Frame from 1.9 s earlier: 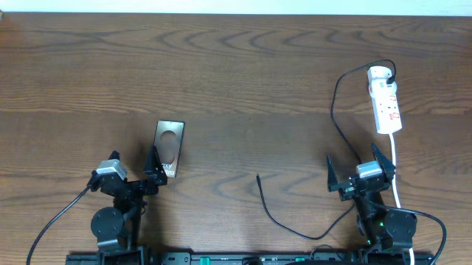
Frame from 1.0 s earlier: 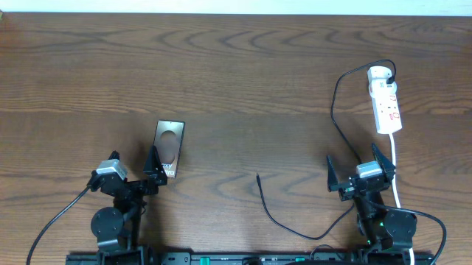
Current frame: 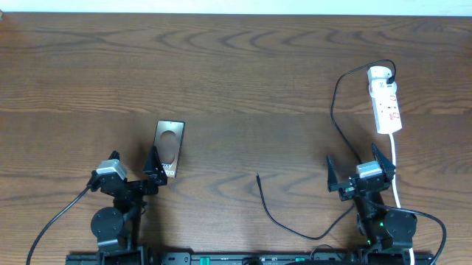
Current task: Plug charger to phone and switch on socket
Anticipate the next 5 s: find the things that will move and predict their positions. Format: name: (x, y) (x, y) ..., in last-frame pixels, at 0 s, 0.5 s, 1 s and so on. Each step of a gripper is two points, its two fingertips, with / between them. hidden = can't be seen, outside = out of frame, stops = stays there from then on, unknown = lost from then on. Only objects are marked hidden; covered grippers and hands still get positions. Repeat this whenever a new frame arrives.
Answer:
robot's left gripper: (118, 152)/(154, 149) (118, 148)/(156, 147) (107, 104)/(148, 99) (128, 123)/(163, 118) (129, 121)/(163, 115) (143, 119)/(179, 119) (146, 126)/(182, 127) (149, 135)/(183, 135) (151, 139)/(184, 139) (151, 142)/(184, 142) (151, 147)/(184, 147)

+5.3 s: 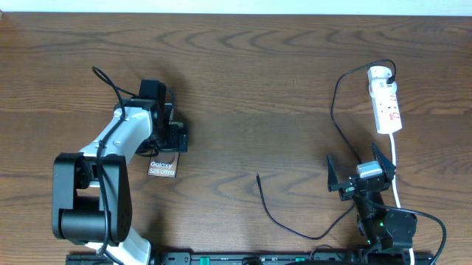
Galaxy smartphone: (167, 149) (167, 149) (167, 149) (167, 149) (165, 148) (164, 148) (164, 148) (164, 144) (163, 138) (162, 131) (167, 85)
robot's left gripper: (151, 147)/(184, 148) (152, 149)/(184, 151) (152, 149)/(184, 150) (152, 149)/(184, 150) (154, 148)/(182, 150) (156, 149)/(180, 150) (156, 149)/(180, 150) (156, 148)/(180, 150) (156, 148)/(180, 149) (153, 129)/(179, 131) (158, 84)/(184, 76)

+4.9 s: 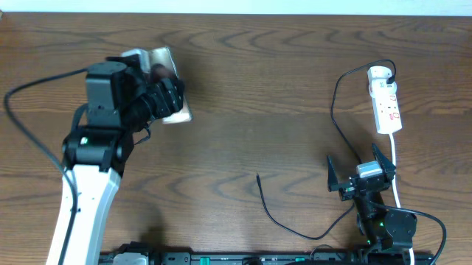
Galaxy smartphone: (167, 85) (164, 79) (160, 79) (160, 79) (159, 78) (157, 87) (163, 117) (160, 121) (158, 124) (157, 128) (156, 135)
robot's left gripper: (157, 87)/(185, 82) (167, 89)/(168, 61) (169, 93)/(156, 59) (170, 97)/(155, 62) (170, 97)/(155, 62) (163, 94)/(165, 68) (155, 123)/(176, 105) (149, 128)/(172, 110) (149, 129)/(172, 111) (149, 129)/(172, 111) (153, 145)/(162, 117)
robot's right gripper: (329, 156)/(369, 145) (329, 156)/(369, 145) (329, 156)/(369, 145) (329, 156)/(369, 145) (329, 156)/(369, 145) (329, 156)/(369, 145) (329, 156)/(369, 145) (329, 156)/(369, 145) (338, 148)/(382, 137) (310, 95)/(338, 80) (274, 90)/(272, 93)

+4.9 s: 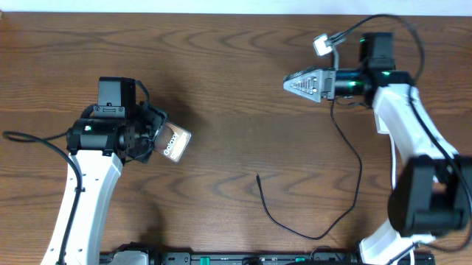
Galaxy smartphone: (156, 135) (155, 137) (159, 144) (162, 143) (163, 143) (168, 142) (171, 141) (172, 140) (174, 139) stops
robot's left gripper: (151, 142)/(165, 116) (158, 149)/(157, 119) (162, 157)/(161, 128) (166, 155)/(164, 126) (166, 155)/(165, 126) (174, 155)/(172, 126) (177, 155)/(173, 126) stops
robot's right gripper: (284, 85)/(283, 81) (240, 110)/(239, 112) (204, 122)/(208, 121) (197, 122)/(205, 124) (181, 133)/(192, 133) (175, 140)/(187, 139) (174, 138)/(187, 140) (172, 135)/(184, 138) (172, 133)/(183, 136) (170, 139)/(177, 141) (171, 139)/(176, 140)

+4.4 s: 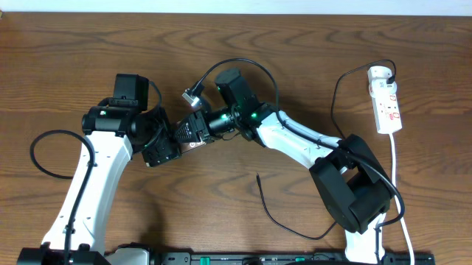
Galaxy smartphone: (175, 138) (176, 137) (176, 137) (178, 135) (182, 132) (191, 124) (220, 98) (217, 74) (196, 65) (193, 65) (190, 61)
robot's left gripper: (178, 153)/(171, 126) (178, 153)/(171, 126) (178, 153)/(171, 125) (178, 153)/(170, 125) (178, 156)/(170, 122) (184, 143)/(181, 106) (175, 133)/(175, 93) (171, 102)/(178, 67) (176, 91)/(182, 57) (176, 78)/(180, 43) (176, 68)/(178, 34)
robot's right gripper: (170, 139)/(177, 140) (171, 139)/(176, 140) (174, 139)/(175, 139) (174, 139)/(175, 139) (174, 139)/(175, 139) (181, 131)/(181, 132) (215, 100)/(215, 100) (219, 72)/(219, 73) (200, 66)/(200, 66) (199, 66)/(199, 67) (191, 62)/(191, 62)

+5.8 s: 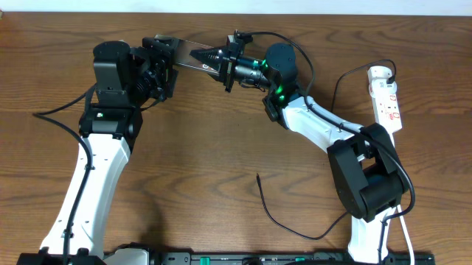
Galaxy smartphone: (187, 55) (187, 55) (183, 56) (180, 57) (179, 58) (179, 59) (180, 62) (172, 64) (153, 63) (134, 62) (134, 70)
robot's left gripper: (178, 65)/(180, 37) (178, 59)/(180, 40) (178, 55)/(179, 44) (179, 53)/(180, 48) (179, 49)/(179, 47) (179, 49)/(179, 47) (179, 49)/(179, 48) (178, 54)/(179, 53) (143, 48)/(143, 47) (129, 45)/(129, 44) (146, 63)/(146, 62)
robot's right gripper: (192, 56)/(192, 56) (192, 56)/(192, 56) (184, 61)/(184, 62) (184, 61)/(184, 61) (185, 60)/(185, 60) (185, 59)/(185, 61) (185, 57)/(184, 64) (185, 43)/(183, 76) (187, 43)/(184, 76) (191, 73)/(202, 96) (233, 106)/(267, 113)

